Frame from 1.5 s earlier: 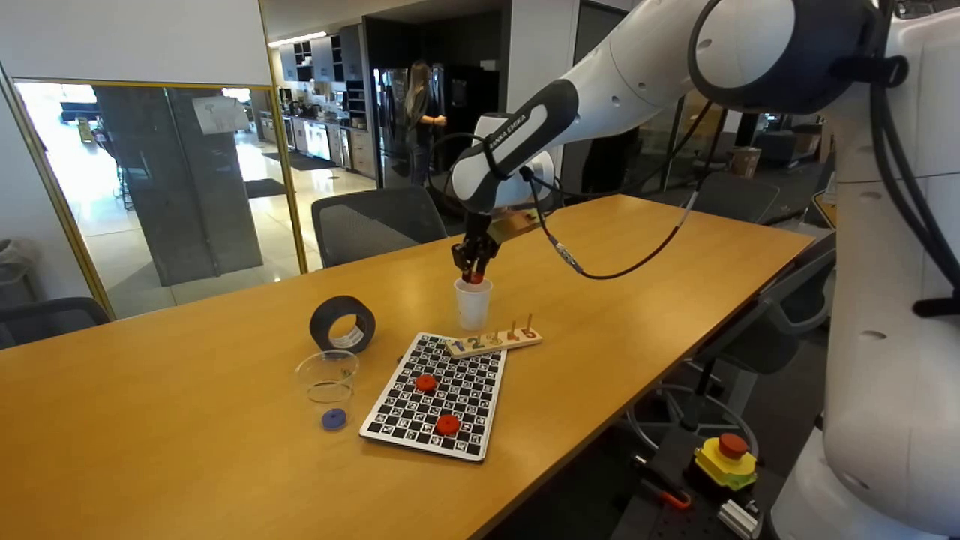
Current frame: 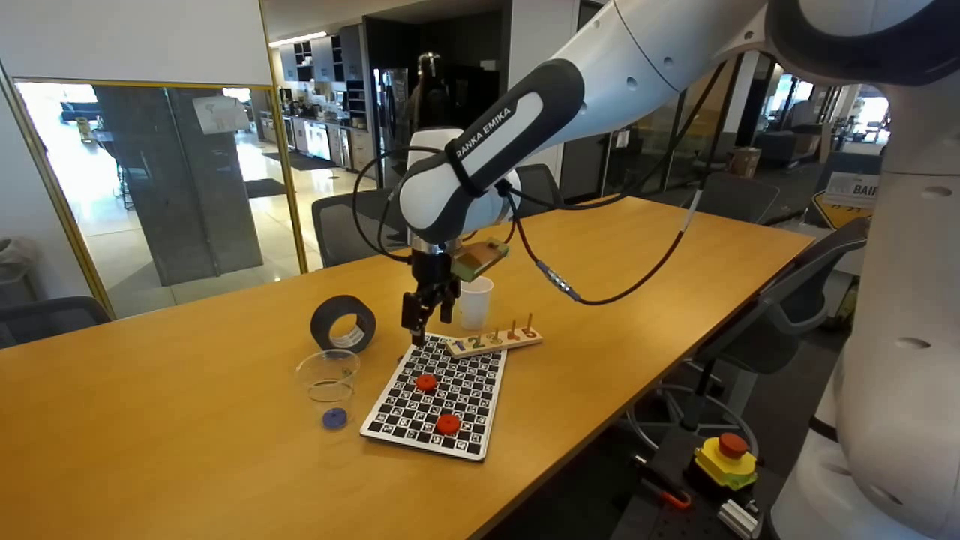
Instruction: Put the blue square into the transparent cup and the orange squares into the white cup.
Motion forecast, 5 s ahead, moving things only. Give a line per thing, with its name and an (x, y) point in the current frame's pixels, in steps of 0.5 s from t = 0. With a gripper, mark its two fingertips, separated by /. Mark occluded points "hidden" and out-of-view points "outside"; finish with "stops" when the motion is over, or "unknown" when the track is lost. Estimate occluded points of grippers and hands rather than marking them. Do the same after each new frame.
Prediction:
orange-red round piece: (426, 382) (426, 382) (426, 382) (426, 382) (427, 382) (430, 377) (435, 350) (446, 293) hidden hidden hidden
gripper: (445, 323)/(420, 345) (438, 354)/(417, 379) (434, 370)/(415, 397) (437, 370)/(417, 397) (437, 369)/(418, 394) (431, 372)/(421, 384) (437, 347)/(426, 357) (454, 279)/(442, 285) (479, 266)/(465, 272) (482, 274)/(468, 279) (490, 272)/(462, 282)

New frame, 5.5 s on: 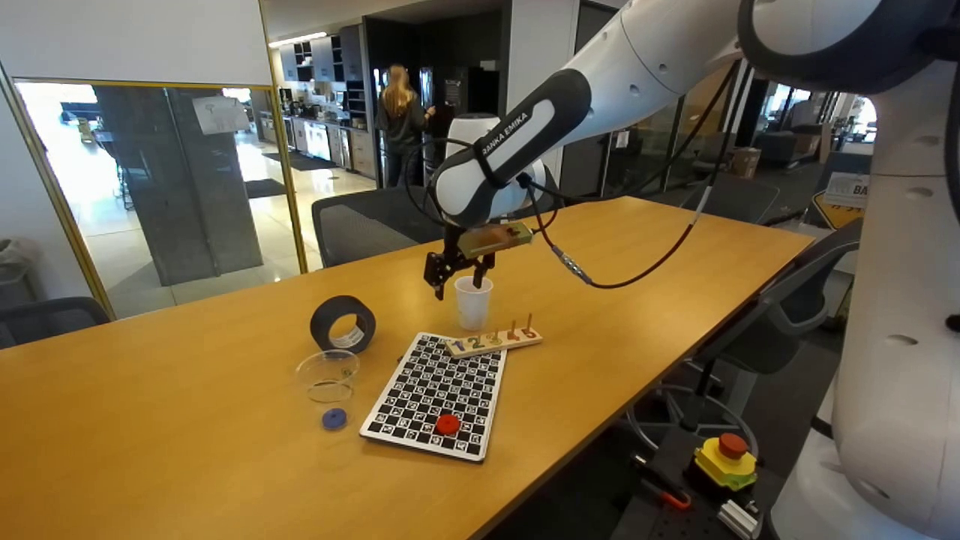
orange-red round piece: (447, 424) (447, 424) (447, 424) (447, 424) (447, 424) (447, 424) (447, 424) (450, 417) (456, 366) (465, 298) (474, 275)
gripper: (475, 287)/(440, 298) (462, 336)/(419, 348) (465, 389)/(415, 403) (472, 408)/(422, 422) (474, 415)/(424, 428) (473, 416)/(424, 429) (467, 420)/(428, 430) (459, 422)/(437, 428) (461, 366)/(442, 369) (477, 293)/(459, 293) (483, 275)/(466, 275)

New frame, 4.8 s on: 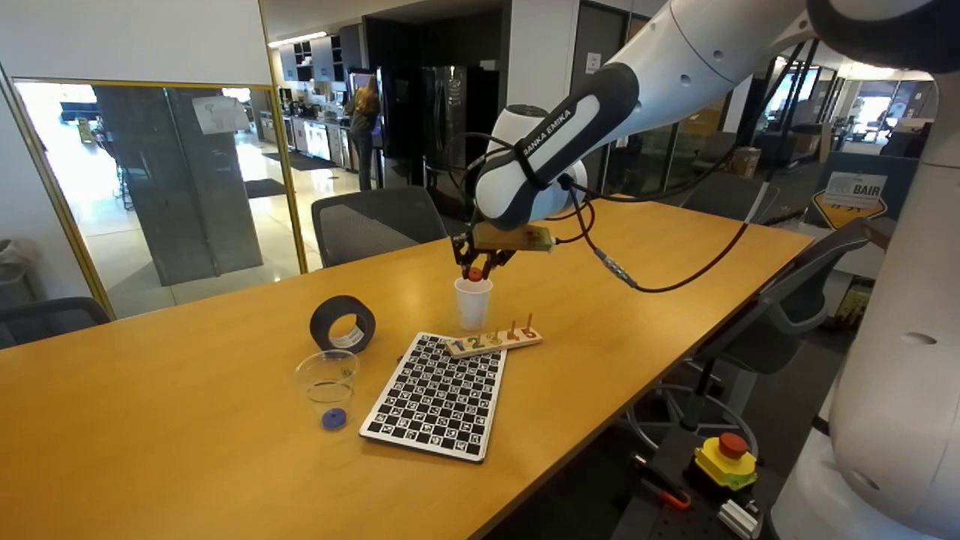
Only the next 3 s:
gripper: (483, 276)/(466, 276) (483, 278)/(466, 278) (484, 280)/(466, 281) (495, 277)/(458, 279) (508, 284)/(468, 290) (550, 286)/(504, 299) (602, 275)/(556, 292)

